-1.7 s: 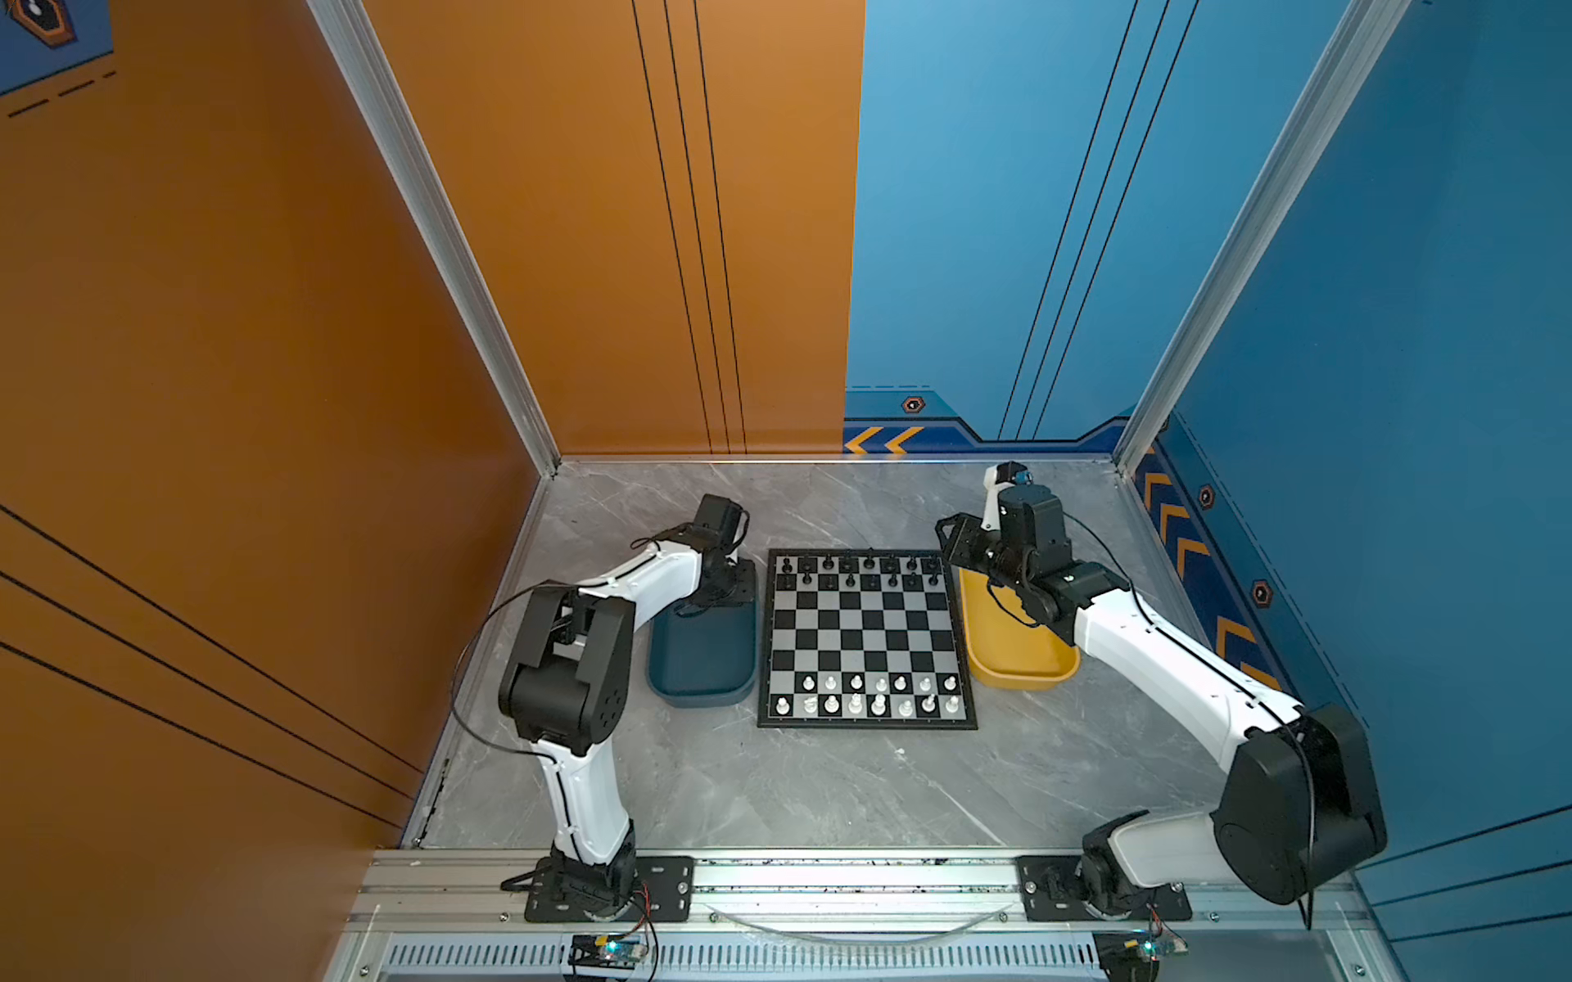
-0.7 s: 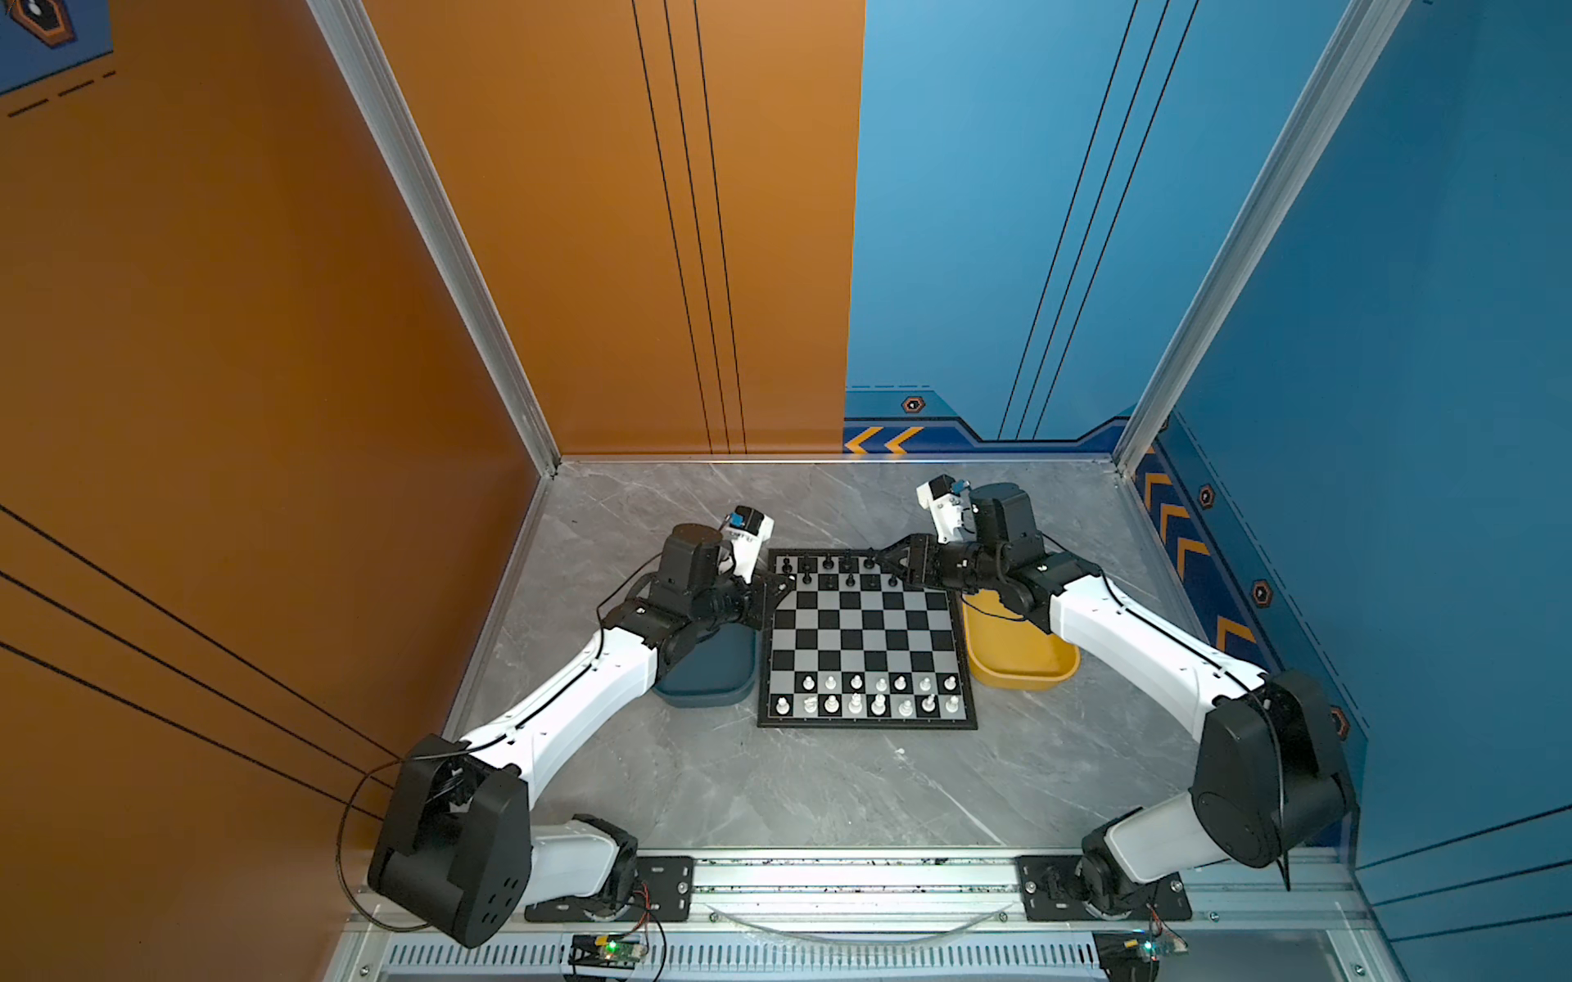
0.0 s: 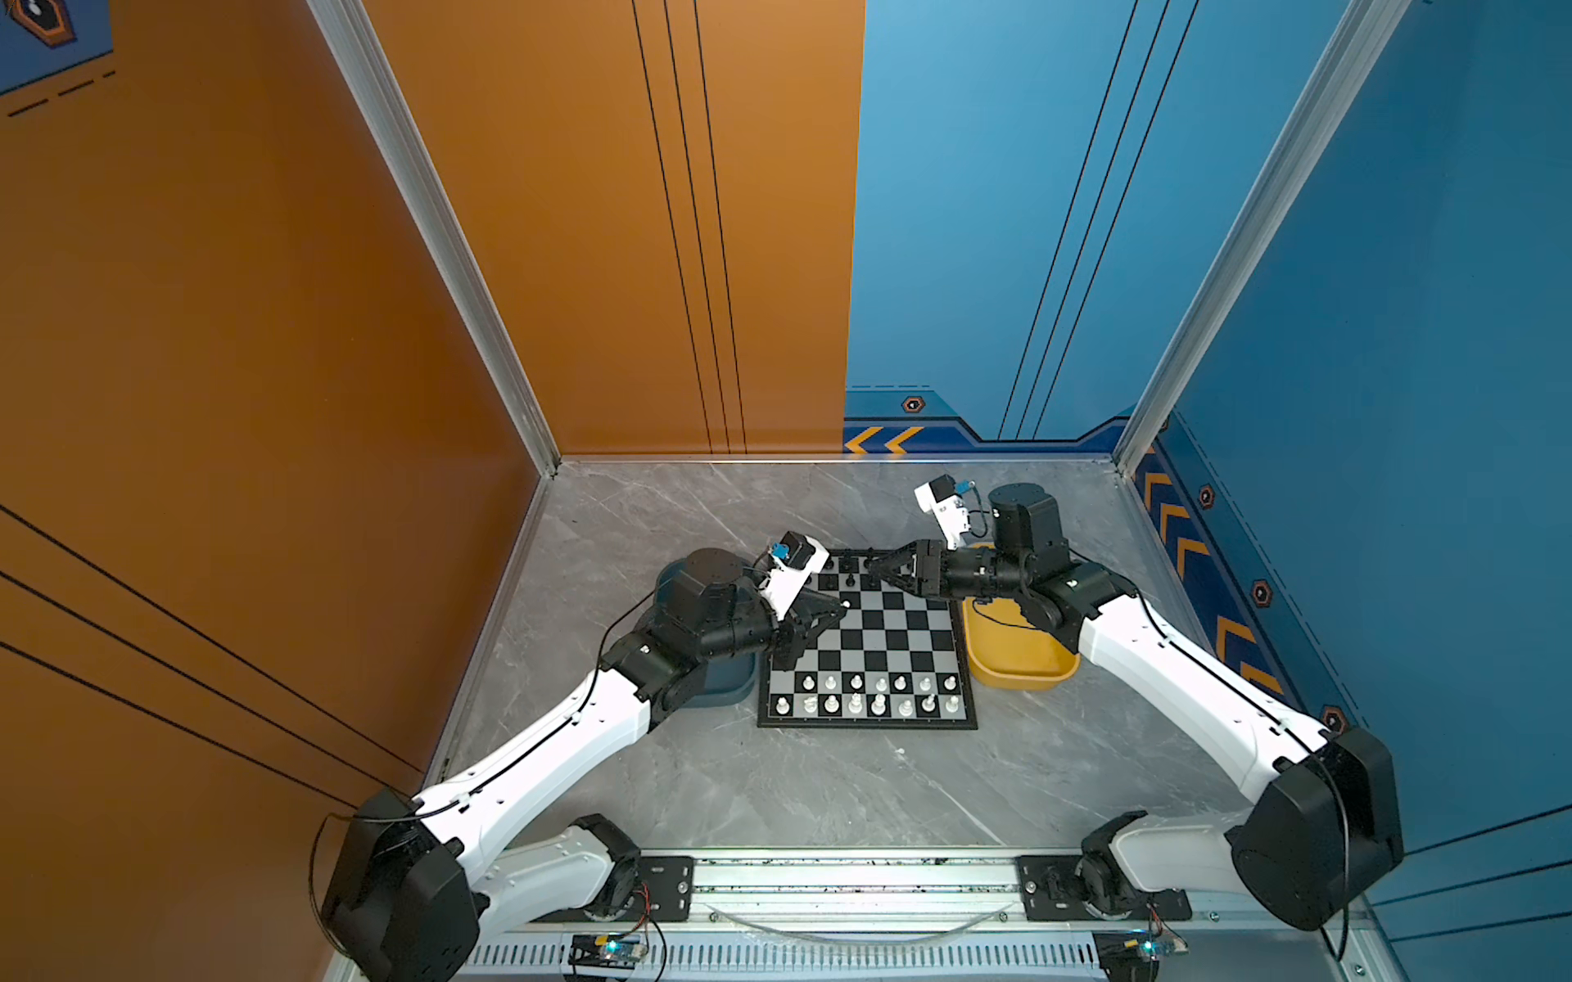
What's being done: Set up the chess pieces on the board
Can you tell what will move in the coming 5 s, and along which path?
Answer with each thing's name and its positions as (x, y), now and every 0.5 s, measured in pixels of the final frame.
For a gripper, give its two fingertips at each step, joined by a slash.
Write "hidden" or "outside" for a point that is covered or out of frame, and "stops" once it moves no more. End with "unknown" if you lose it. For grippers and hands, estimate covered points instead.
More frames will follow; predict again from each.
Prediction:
robot's right gripper: (870, 569)/(881, 571) (860, 603)/(870, 606) (855, 616)/(863, 620) (848, 614)/(855, 618) (846, 616)/(851, 619) (844, 617)/(847, 619) (842, 618)/(847, 621) (842, 620)/(847, 623) (840, 626)/(845, 629) (847, 616)/(851, 619) (847, 611)/(850, 615)

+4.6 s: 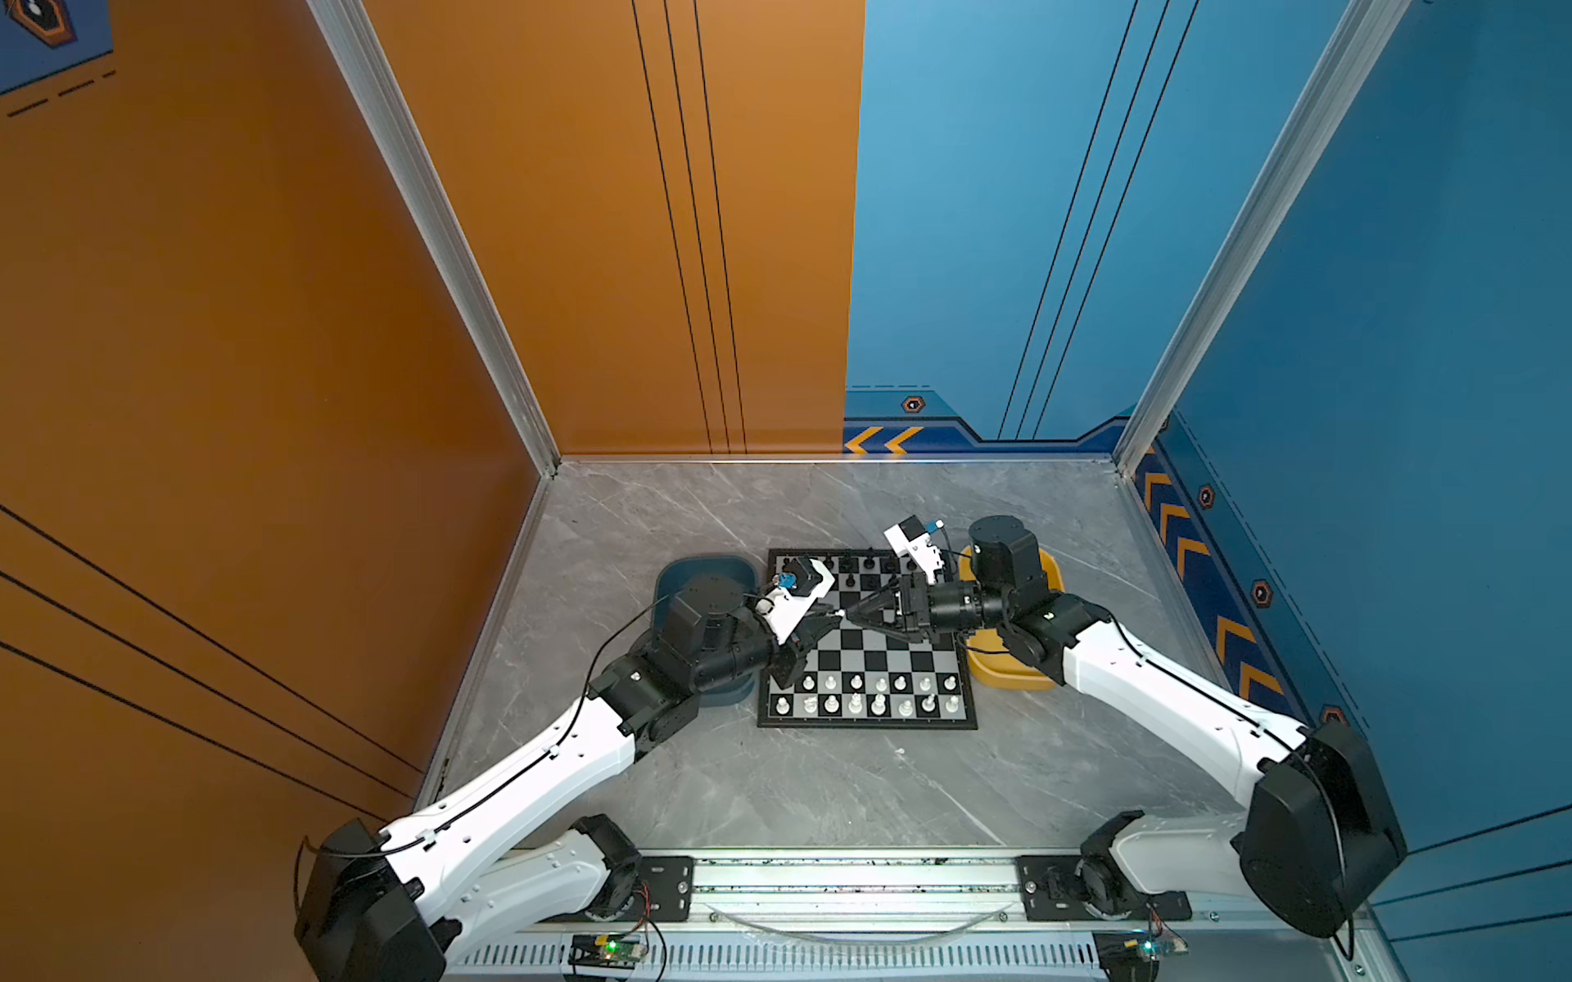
white chess pawn: (840, 614) (840, 613) (840, 612) (847, 612) (879, 613) (902, 614) (908, 615) (915, 616) (916, 625) (866, 643) (832, 654)
robot's left gripper: (834, 612)/(839, 620) (836, 613)/(841, 621) (836, 614)/(842, 622) (837, 615)/(843, 623) (850, 630)/(855, 636) (865, 634)/(873, 642) (860, 627)/(880, 645) (860, 615)/(884, 635) (858, 602)/(879, 618) (814, 558)/(838, 574) (792, 569)/(819, 584)
robot's right gripper: (848, 615)/(852, 619) (846, 612)/(850, 616) (837, 614)/(840, 617) (836, 615)/(840, 620) (890, 605)/(896, 612) (899, 617)/(906, 624) (901, 618)/(908, 625) (909, 619)/(918, 626) (914, 620)/(925, 626) (861, 644)/(873, 643) (844, 663)/(858, 658)

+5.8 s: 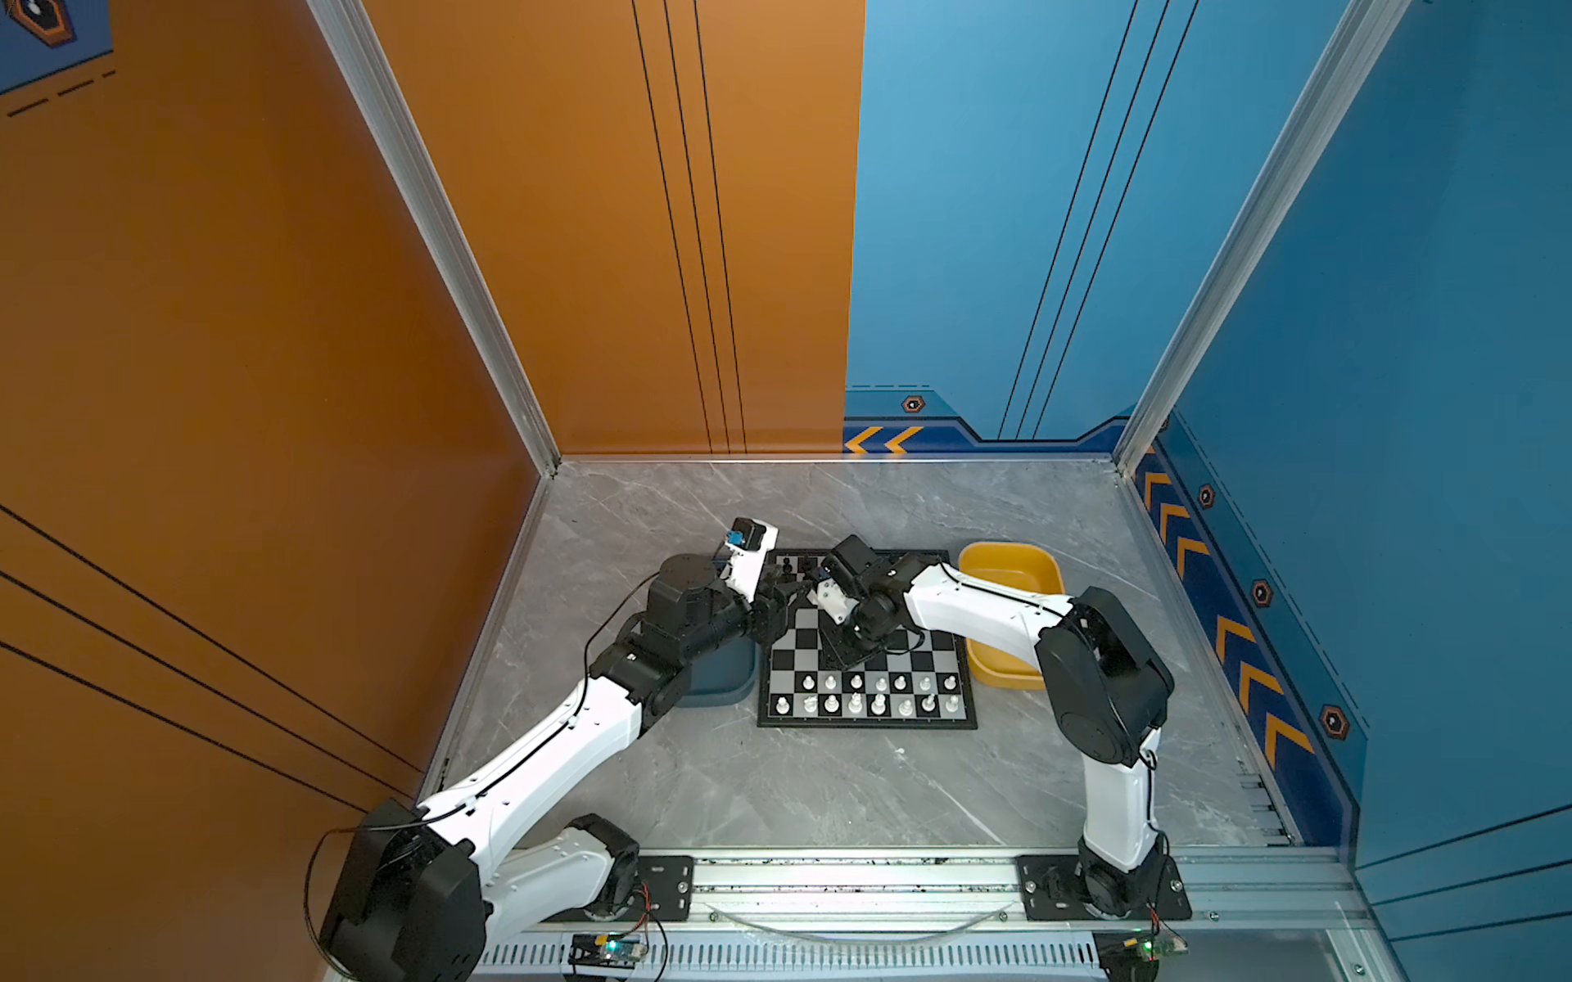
white chess pawn: (840, 663) (838, 663) (835, 660) (826, 656) (824, 659) (826, 661) (832, 665) (827, 656) (840, 624) (807, 647) (796, 668)
robot's left gripper: (781, 570)/(809, 585) (778, 572)/(805, 587) (774, 573)/(801, 588) (761, 573)/(789, 588) (755, 572)/(782, 585) (745, 568)/(772, 580) (738, 566)/(765, 576) (736, 565)/(763, 575) (736, 564)/(762, 574) (743, 574)/(768, 584) (745, 577)/(770, 587)
robot's right gripper: (826, 664)/(840, 657) (826, 659)/(835, 655) (825, 657)/(830, 655) (827, 654)/(832, 653) (822, 651)/(826, 652) (829, 658)/(834, 660) (835, 664)/(842, 666) (830, 654)/(839, 656) (834, 626)/(849, 625) (811, 651)/(828, 646) (799, 662)/(817, 656)

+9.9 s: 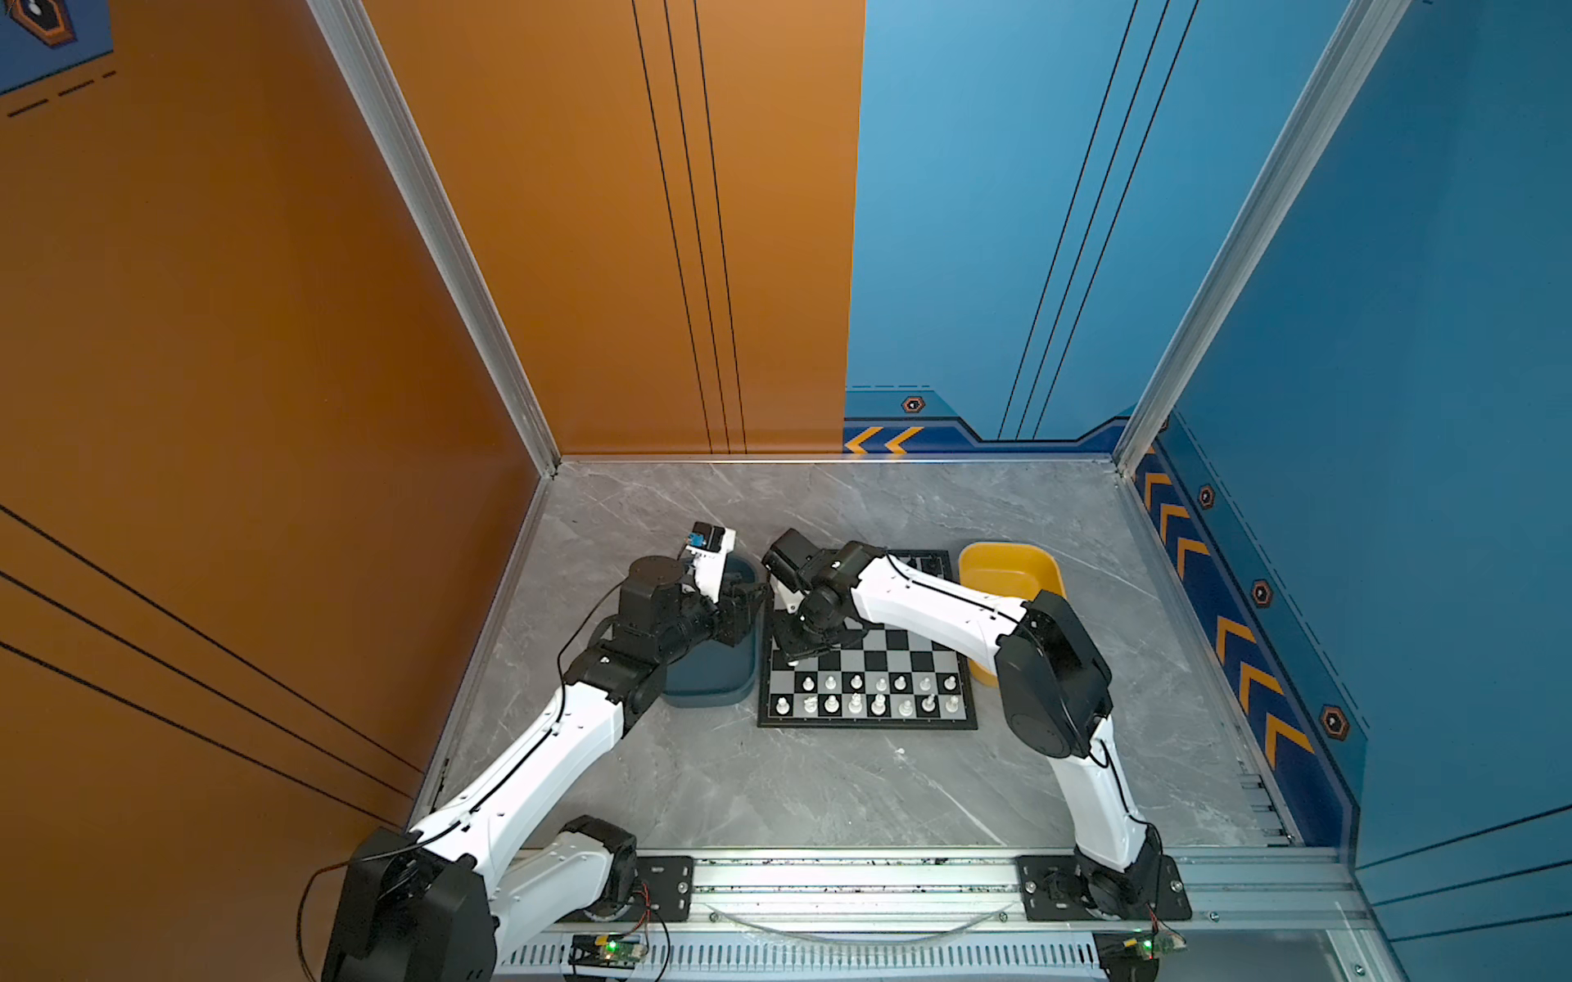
robot's left gripper: (742, 579)/(768, 588) (730, 569)/(757, 577) (714, 564)/(743, 571) (710, 564)/(740, 571) (712, 567)/(742, 574) (713, 569)/(743, 578) (707, 568)/(740, 577) (640, 563)/(711, 570) (588, 628)/(654, 620) (602, 619)/(664, 613) (617, 596)/(677, 595)
robot's right gripper: (788, 655)/(792, 654) (784, 673)/(787, 672) (776, 671)/(779, 670) (779, 675)/(782, 674) (773, 680)/(781, 676) (772, 679)/(784, 672) (774, 634)/(790, 626) (919, 549)/(988, 531) (1030, 620)/(1098, 622) (1011, 608)/(1072, 609) (1016, 581)/(1075, 583)

